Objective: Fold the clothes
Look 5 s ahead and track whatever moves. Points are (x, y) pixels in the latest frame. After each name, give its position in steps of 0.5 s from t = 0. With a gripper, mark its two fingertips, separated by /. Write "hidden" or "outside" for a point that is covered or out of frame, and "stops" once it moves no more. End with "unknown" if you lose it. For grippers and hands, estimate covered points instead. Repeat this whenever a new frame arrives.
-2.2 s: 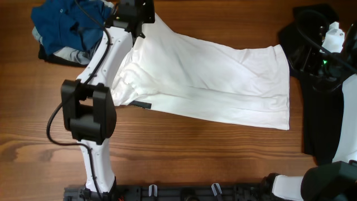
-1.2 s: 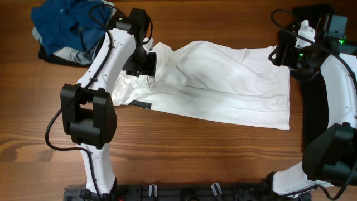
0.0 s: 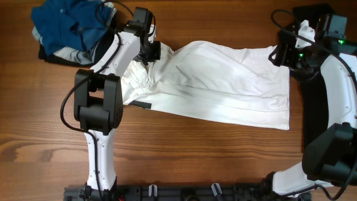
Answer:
white T-shirt with black print: (204, 83) (203, 82) (197, 76) (194, 75) (193, 74) (194, 74) (195, 72) (195, 68) (192, 81) (191, 85) (191, 85)
robot's left gripper: (152, 57)/(155, 57) (146, 22)/(146, 22) outside outside outside (117, 3)/(117, 3) outside (117, 10)/(117, 10) (120, 47)/(120, 47) (116, 70)/(116, 70) (108, 78)/(124, 77)
robot's right gripper: (270, 57)/(288, 62) (271, 53)/(289, 57) (269, 47)/(286, 51) (269, 40)/(287, 43) (257, 44)/(273, 46) (266, 44)/(267, 44) (273, 30)/(273, 30) (282, 37)/(282, 37) (280, 75)/(280, 75) (286, 78)/(286, 78) (275, 82)/(290, 89)

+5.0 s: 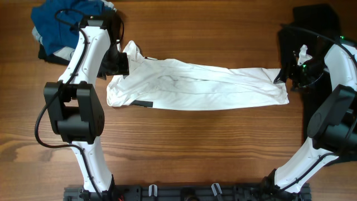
white T-shirt with black print: (191, 85) (191, 85) (191, 85) (198, 86) (186, 85) (177, 85) (175, 85) (175, 85) (175, 85) (170, 85) (176, 83)
robot's left gripper: (108, 78)/(124, 77) (106, 68)/(128, 66) (95, 69)/(118, 65) (73, 72)/(96, 65) (64, 73)/(86, 62) (68, 72)/(89, 60) (100, 65)/(122, 59) (120, 77)/(140, 78) (128, 78)/(136, 80) (124, 83)/(124, 83) (129, 74)/(130, 74)
robot's right gripper: (275, 82)/(290, 89) (269, 84)/(289, 91) (278, 89)/(278, 90) (293, 81)/(293, 81) (242, 69)/(242, 69) (186, 79)/(194, 78) (203, 57)/(218, 57) (222, 61)/(238, 62) (222, 62)/(239, 63) (226, 74)/(227, 74) (216, 89)/(216, 89)

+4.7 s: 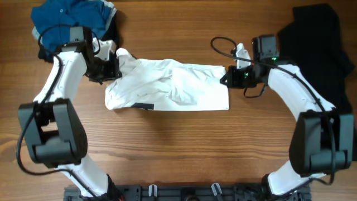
white T-shirt with black print: (166, 84) (182, 82) (197, 81) (204, 84) (212, 86) (213, 91) (213, 92) (213, 92) (219, 80) stops
robot's left gripper: (121, 76)/(121, 76) (140, 68)/(140, 68) (210, 68)/(210, 68) (216, 68)/(216, 68) (234, 73)/(234, 73) (224, 68)/(249, 74) (121, 42)/(148, 33) (117, 47)/(144, 37) (117, 47)/(144, 38) (117, 52)/(144, 43) (117, 52)/(144, 43)
robot's right gripper: (221, 81)/(221, 81) (215, 88)/(215, 89) (214, 88)/(214, 88) (222, 76)/(222, 76) (272, 44)/(272, 44) (270, 43)/(275, 46) (218, 60)/(229, 60) (219, 67)/(221, 67) (234, 36)/(247, 37) (227, 83)/(251, 90) (237, 94)/(237, 94)

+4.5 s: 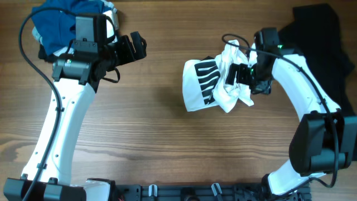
white T-shirt with black print: (219, 80) (220, 82) (221, 83) (223, 85) (220, 85) (171, 78) (151, 75) (151, 75) (151, 75) (150, 74) (143, 69)
robot's left gripper: (117, 52)/(144, 43) (117, 52)/(144, 43) (119, 58)/(146, 49) (156, 63)/(181, 64) (194, 84)/(213, 99) (143, 76)/(163, 91) (138, 49)/(161, 64) (171, 72)/(195, 78) (162, 73)/(186, 77) (165, 74)/(175, 77) (158, 76)/(158, 76)
robot's right gripper: (227, 83)/(251, 90) (237, 94)/(237, 94) (262, 101)/(275, 107) (260, 72)/(280, 81) (259, 64)/(279, 73) (259, 64)/(279, 73) (258, 63)/(278, 73) (257, 65)/(278, 75) stops

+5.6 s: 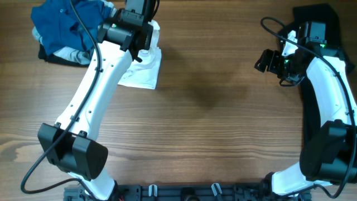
white T-shirt with black print: (138, 60) (138, 65) (139, 67) (139, 66) (138, 65) (135, 41) hidden hidden (70, 16) (80, 20) (80, 21)
robot's left gripper: (130, 32)/(131, 32) (138, 47)/(140, 48) (147, 67)/(163, 73) (143, 68)/(163, 76) (148, 70)/(149, 70) (135, 35)/(137, 36) outside outside (85, 14)/(107, 15) outside (62, 5)/outside

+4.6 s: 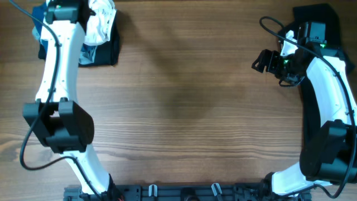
white T-shirt with black print: (82, 21) (80, 21) (77, 21) (75, 22) (76, 27) (79, 30) stops
robot's left gripper: outside (65, 8)/(91, 3) (67, 14)/(91, 9) (69, 17)/(92, 13) (68, 24)/(92, 20) (45, 1)/outside outside outside stops
robot's right gripper: (253, 65)/(274, 74) (253, 64)/(274, 73) (253, 66)/(273, 75) (252, 68)/(273, 77) (252, 66)/(274, 75) (260, 43)/(285, 51) (283, 48)/(324, 40) (288, 80)/(335, 68) (245, 97)/(279, 81) (240, 109)/(268, 99) (239, 110)/(265, 102)

